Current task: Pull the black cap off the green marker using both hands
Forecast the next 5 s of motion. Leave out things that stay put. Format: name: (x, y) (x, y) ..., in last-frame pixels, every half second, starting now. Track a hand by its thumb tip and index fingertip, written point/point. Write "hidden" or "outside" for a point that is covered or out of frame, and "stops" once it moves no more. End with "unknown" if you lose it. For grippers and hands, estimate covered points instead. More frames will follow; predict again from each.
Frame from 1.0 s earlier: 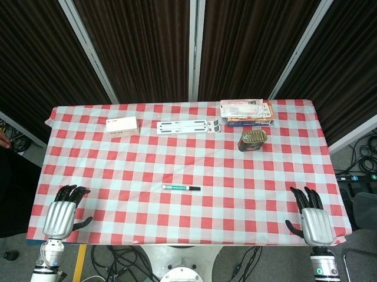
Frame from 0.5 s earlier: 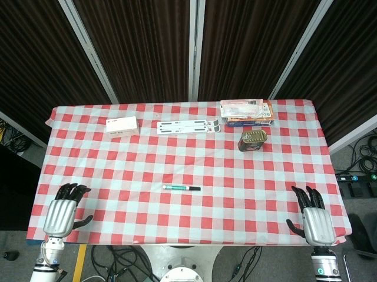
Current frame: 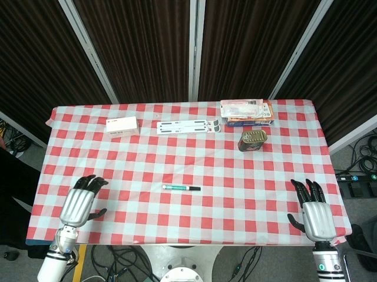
green marker: (178, 188) (178, 188) (178, 188) (178, 188) (178, 188) (178, 188) (178, 189) (182, 186) (186, 183) (189, 182) (190, 182)
black marker cap: (195, 189) (195, 189) (195, 189) (195, 189) (195, 189) (195, 189) (194, 190) (199, 186) (204, 183) (207, 182) (208, 182)
left robot hand: (106, 210)/(108, 183) (141, 199)/(146, 176) (172, 198)/(177, 182) (175, 194)/(180, 183) (173, 193)/(177, 183) (173, 192)/(176, 184) (172, 190)/(175, 186) (175, 188)/(178, 183) (179, 185)/(183, 179) (182, 184)/(185, 178) (183, 184)/(186, 178)
right robot hand: (289, 214)/(292, 180) (292, 210)/(295, 174) (292, 210)/(295, 175) (292, 211)/(296, 176) (292, 211)/(296, 176) (292, 211)/(296, 176) (293, 211)/(297, 176) (284, 208)/(286, 175) (250, 196)/(244, 175) (222, 188)/(216, 176) (213, 188)/(208, 178)
human hand: (5, 146)/(4, 150) (11, 155)/(9, 160) (12, 148)/(9, 153) (14, 129)/(10, 134) (23, 146)/(19, 152) (16, 162)/(12, 169) (15, 142)/(11, 150) (14, 136)/(10, 142) (13, 145)/(9, 151) (11, 154)/(6, 159) (14, 142)/(9, 147)

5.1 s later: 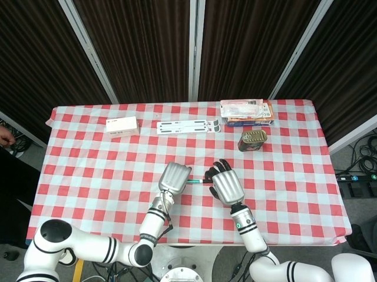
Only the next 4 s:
green marker: (190, 182) (191, 183) (191, 184) (191, 184) (189, 184) (181, 183) (173, 182) stops
black marker cap: (209, 182) (209, 183) (210, 184) (210, 184) (214, 182) (223, 180) (230, 182) stops
left robot hand: (183, 184)/(187, 178) (184, 186)/(187, 180) (184, 186)/(187, 180) (184, 186)/(187, 180) (181, 186)/(185, 180) (173, 186)/(176, 179) (165, 186)/(170, 173) (153, 182)/(157, 160) (137, 173)/(138, 152)
right robot hand: (211, 187)/(206, 178) (209, 186)/(206, 179) (209, 186)/(206, 181) (208, 186)/(206, 182) (212, 184)/(211, 180) (222, 183)/(221, 178) (229, 187)/(227, 176) (244, 193)/(241, 172) (264, 194)/(263, 172)
human hand: (14, 140)/(10, 145) (16, 138)/(11, 143) (18, 160)/(12, 166) (17, 153)/(12, 159) (15, 148)/(11, 153) (13, 156)/(8, 162) (12, 162)/(7, 167) (11, 147)/(6, 153) (11, 135)/(6, 140)

